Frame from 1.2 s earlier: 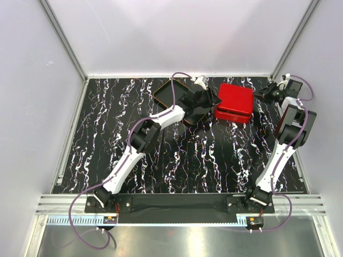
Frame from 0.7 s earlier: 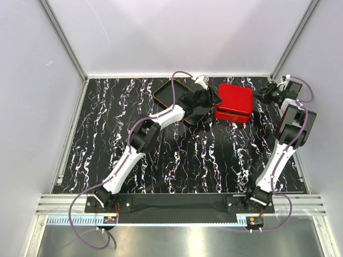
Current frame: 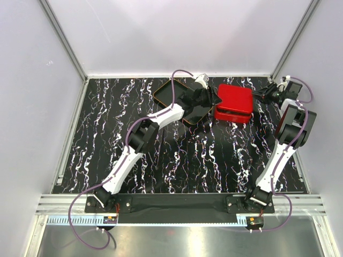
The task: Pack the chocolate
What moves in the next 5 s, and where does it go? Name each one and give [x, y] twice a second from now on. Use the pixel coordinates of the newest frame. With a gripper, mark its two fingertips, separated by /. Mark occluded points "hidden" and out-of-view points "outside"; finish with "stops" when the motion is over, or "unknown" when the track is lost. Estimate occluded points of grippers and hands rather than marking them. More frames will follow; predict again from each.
robot's left gripper: [216, 101]/[221, 100] [216, 100]/[220, 100] [217, 100]/[220, 100] [217, 100]/[220, 100] [216, 102]/[219, 101] [217, 100]/[220, 100] [213, 99]/[219, 99] [214, 102]/[220, 102] [215, 105]/[221, 104] [217, 106]/[223, 106] [216, 110]/[222, 111]
robot's right gripper: [252, 93]/[253, 95] [252, 93]/[253, 95] [251, 96]/[252, 98] [252, 96]/[252, 97] [252, 94]/[253, 95] [251, 98]/[252, 99] [254, 97]/[254, 99] [255, 100]/[256, 102] [257, 99]/[259, 103] [256, 105]/[258, 109] [256, 108]/[257, 111]

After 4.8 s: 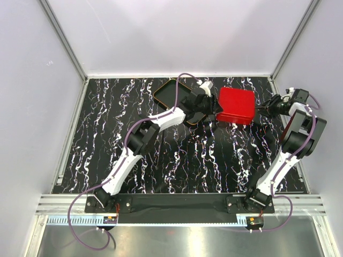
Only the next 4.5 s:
robot's left gripper: [217, 110]/[222, 110] [214, 111]/[221, 111] [208, 101]/[217, 102] [174, 99]/[185, 99] [166, 103]/[177, 103] [150, 103]/[164, 104] [145, 107]/[159, 108] [133, 109]/[153, 111] [124, 115]/[143, 119] [121, 119]/[139, 125]
robot's right gripper: [256, 108]/[257, 111] [256, 110]/[258, 113] [252, 93]/[252, 93] [221, 101]/[221, 101] [222, 106]/[222, 106] [211, 108]/[211, 108] [223, 114]/[223, 114] [213, 104]/[229, 108] [226, 118]/[242, 121] [228, 116]/[244, 119]

